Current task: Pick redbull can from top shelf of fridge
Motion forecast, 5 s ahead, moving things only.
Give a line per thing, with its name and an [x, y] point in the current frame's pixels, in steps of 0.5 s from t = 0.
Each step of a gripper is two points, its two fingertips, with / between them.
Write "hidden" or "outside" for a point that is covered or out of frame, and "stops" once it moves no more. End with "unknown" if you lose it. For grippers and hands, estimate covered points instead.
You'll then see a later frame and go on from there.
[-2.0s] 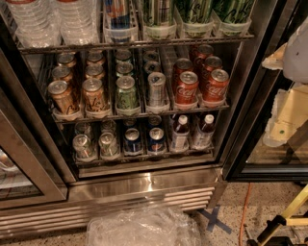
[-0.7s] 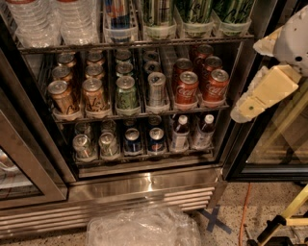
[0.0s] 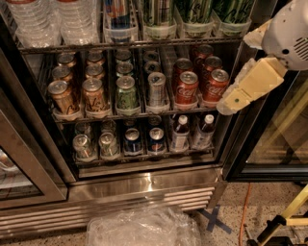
robot gripper with yellow fingers: [221, 109]/[245, 39] [195, 98]/[228, 34] [167, 86]/[208, 28] [143, 75]/[191, 22] [131, 68]/[181, 17] [121, 69]/[170, 20] [112, 66]/[161, 20] [107, 63]/[156, 18] [103, 60]/[151, 16] [92, 59]/[143, 16] [82, 58]/[134, 16]

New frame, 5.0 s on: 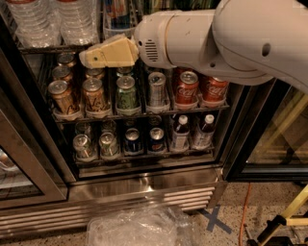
robot gripper with yellow fingers: [82, 58]/[134, 16] [72, 54]/[123, 11] [72, 52]/[120, 8] [74, 46]/[120, 4] [76, 45]/[120, 3] [81, 46]/[122, 5] [84, 39]/[125, 2] [90, 30]/[128, 1] [92, 26]/[129, 0] [93, 25]/[129, 0] [100, 21]/[127, 3]

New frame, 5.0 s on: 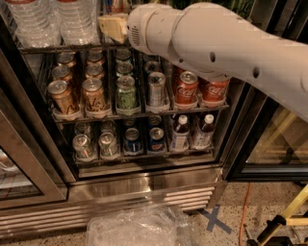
blue and silver Red Bull can: [118, 16] [120, 16] [122, 15] [123, 15] [122, 14] [116, 13] [113, 10] [112, 6] [112, 5] stops
robot gripper with yellow fingers: [100, 21]/[127, 3] [104, 16]/[128, 4] [107, 15]/[130, 5] [107, 14]/[131, 5] [107, 14]/[130, 4] [100, 14]/[124, 4] [96, 10]/[120, 1] [95, 5]/[119, 0] [95, 3]/[119, 0] stops

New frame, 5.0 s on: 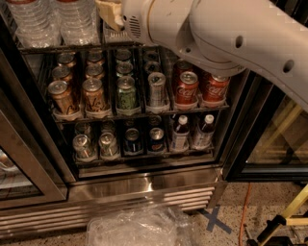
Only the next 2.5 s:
blue and silver Red Bull can: [115, 5] [114, 9] [112, 12] [110, 19] [110, 25] [110, 28]
robot gripper with yellow fingers: [97, 3]/[120, 0] [97, 9]/[119, 0] [94, 14]/[115, 1] [93, 23]/[112, 5] [94, 31]/[112, 10] [95, 36]/[113, 13]

